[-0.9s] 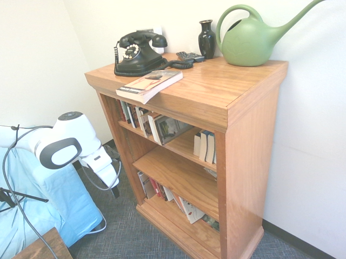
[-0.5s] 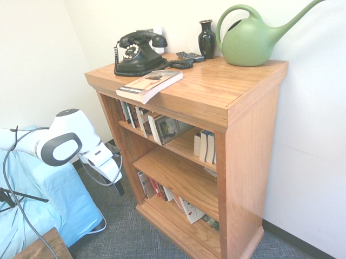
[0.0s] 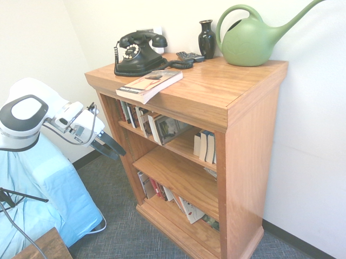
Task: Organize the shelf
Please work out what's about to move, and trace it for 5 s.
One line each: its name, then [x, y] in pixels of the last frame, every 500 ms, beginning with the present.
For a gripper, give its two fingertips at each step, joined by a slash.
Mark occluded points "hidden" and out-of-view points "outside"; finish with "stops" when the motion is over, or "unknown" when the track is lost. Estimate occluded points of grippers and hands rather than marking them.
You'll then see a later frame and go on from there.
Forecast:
paperback book with bowler hat cover: [150, 85] [150, 85] [150, 85] [150, 85] [150, 85] [150, 85] [150, 83] [135, 84] [117, 98] [117, 126] [128, 137]
gripper: [123, 152]/[116, 156] [116, 110]/[119, 127] [127, 88]/[132, 107] [138, 79]/[142, 98] [141, 78]/[145, 97] [141, 81]/[144, 92] [142, 84]/[143, 87] [130, 83]/[131, 85] [107, 100]/[108, 101] [105, 127]/[105, 128] [125, 151]/[124, 151]

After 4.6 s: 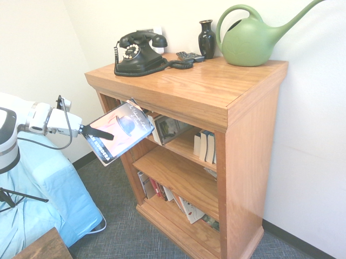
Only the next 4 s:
paperback book with bowler hat cover: [118, 132] [131, 138] [144, 143] [153, 139] [158, 135] [163, 133] [166, 132] stops
gripper: [109, 134]/[109, 134] [127, 152]/[127, 152] [140, 148]/[139, 147] [148, 141]/[146, 141] [155, 136]/[154, 136] [159, 135]/[158, 135] [162, 134]/[160, 133] [162, 134]/[161, 134] [159, 131]/[155, 130]

